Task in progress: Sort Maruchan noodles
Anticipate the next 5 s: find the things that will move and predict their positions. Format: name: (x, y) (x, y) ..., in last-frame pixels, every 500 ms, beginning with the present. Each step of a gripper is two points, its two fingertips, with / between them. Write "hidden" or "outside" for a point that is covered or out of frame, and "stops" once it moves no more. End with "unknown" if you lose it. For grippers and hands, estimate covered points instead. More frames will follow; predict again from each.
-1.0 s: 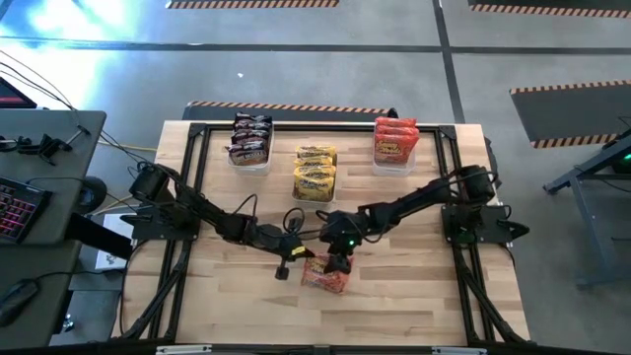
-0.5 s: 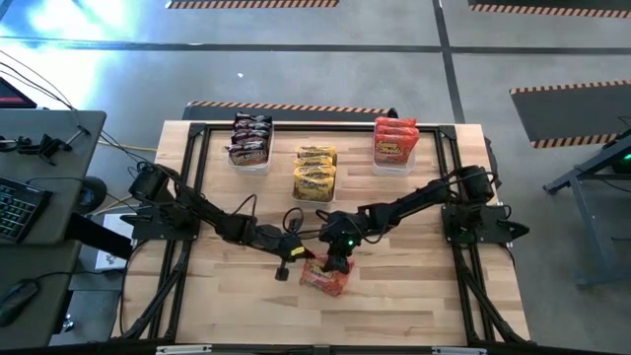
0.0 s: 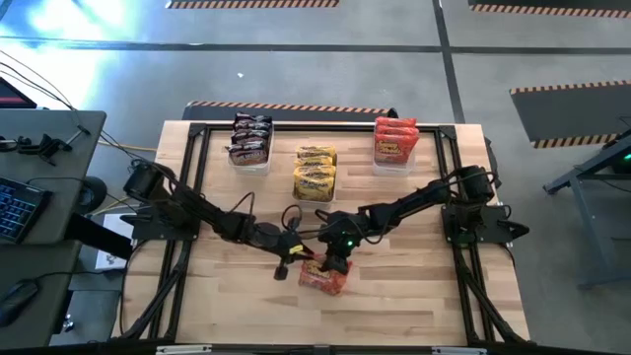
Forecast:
red noodle packet: (324, 275) (323, 271) (324, 269) (338, 256) (358, 226) (369, 196) (381, 166) (389, 149) (391, 151) stops
robot's left gripper: (314, 255)/(313, 258) (304, 258)/(301, 267) (304, 268)/(300, 279) (302, 272)/(297, 282) (288, 250)/(284, 259) (289, 250)/(285, 259) (289, 246)/(286, 255) (289, 246)/(286, 255) (290, 245)/(286, 255) (290, 245)/(287, 254) (278, 228)/(278, 228)
robot's right gripper: (321, 269)/(321, 264) (320, 268)/(319, 263) (319, 266)/(319, 261) (335, 264)/(334, 258) (370, 209)/(370, 202) (394, 160)/(394, 153) (392, 153)/(393, 147) (388, 157)/(389, 151) (395, 153)/(397, 140) (389, 153)/(391, 146) (369, 154)/(369, 153)

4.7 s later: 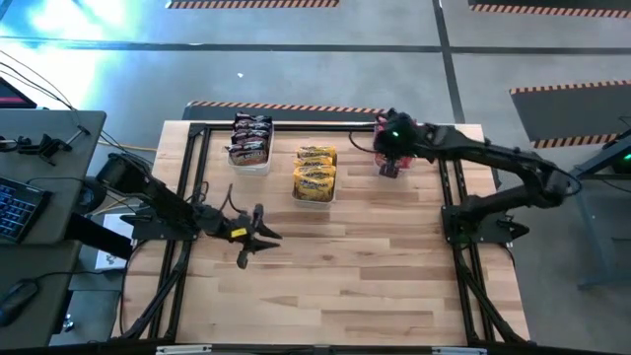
robot's left gripper: (283, 240)/(281, 247) (278, 223)/(278, 223) (272, 206)/(272, 206) (262, 200)/(262, 200) (248, 191)/(248, 191) (248, 188)/(248, 188) stops
robot's right gripper: (380, 146)/(381, 145) (371, 161)/(371, 161) (389, 177)/(389, 177) (402, 183)/(402, 183) (402, 184)/(402, 184) (399, 196)/(399, 196) (403, 190)/(403, 190) (401, 174)/(401, 174) stops

